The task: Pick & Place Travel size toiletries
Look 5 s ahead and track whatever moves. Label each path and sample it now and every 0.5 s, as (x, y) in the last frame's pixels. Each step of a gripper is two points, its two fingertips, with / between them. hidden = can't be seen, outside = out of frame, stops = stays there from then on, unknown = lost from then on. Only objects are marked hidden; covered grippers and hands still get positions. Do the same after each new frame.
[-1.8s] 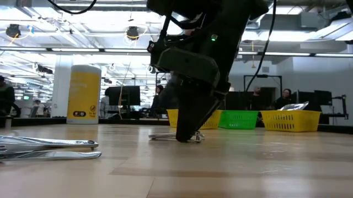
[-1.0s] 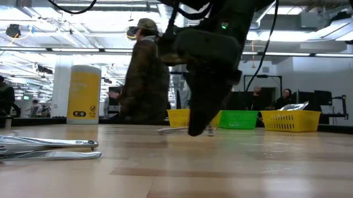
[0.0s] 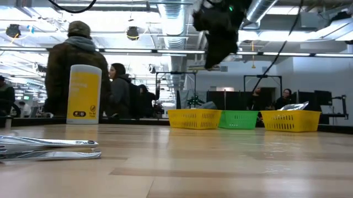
small silver nail clipper: (203, 68) (220, 95) (236, 122) (237, 125) stops
large silver nail clipper: (45, 148) (45, 148) (45, 148) (45, 148) (45, 148) (45, 148) (45, 148) (45, 148) (49, 148) (53, 148) (88, 114)
robot's left gripper: outside outside outside outside outside outside outside (45, 93)/(11, 67) (36, 156)/(5, 162) (52, 166)/(49, 168) (83, 149)/(84, 149)
robot's right gripper: (206, 70)/(207, 71) (229, 90)/(231, 91) (235, 106)/(238, 106) (221, 90)/(228, 92) (208, 33)/(211, 42) outside outside outside outside stops

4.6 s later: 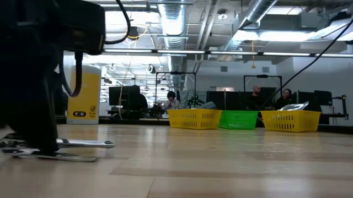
large silver nail clipper: (54, 148) (96, 106) (139, 64) (173, 29) (174, 23) (175, 16) (177, 11) (178, 7) (179, 2) (211, 49) (238, 89)
robot's left gripper: (58, 166)/(57, 167) (95, 138)/(96, 138) (151, 79)/(154, 77) (178, 21)/(179, 18) (175, 8)/(177, 6) (177, 6)/(179, 4) (179, 5)/(181, 3) (178, 6)/outside (174, 9)/outside outside outside
robot's right gripper: outside outside outside outside/(228, 9) outside/(187, 7) outside/(177, 6) outside/(174, 0) (174, 0)/(174, 0) (182, 6)/(182, 6) (212, 43)/(212, 43) (229, 81)/(229, 81)

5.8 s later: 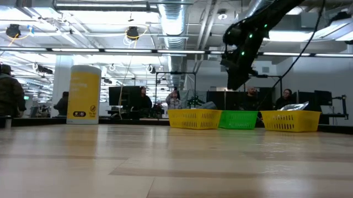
robot's left gripper: outside outside outside outside outside (84, 20)/(84, 20) stops
robot's right gripper: (228, 92)/(233, 92) (233, 13)/(236, 21) outside outside outside (277, 21)/(277, 21) (276, 31)/(276, 31) (278, 30)/(278, 30) (281, 22)/(281, 22) stops

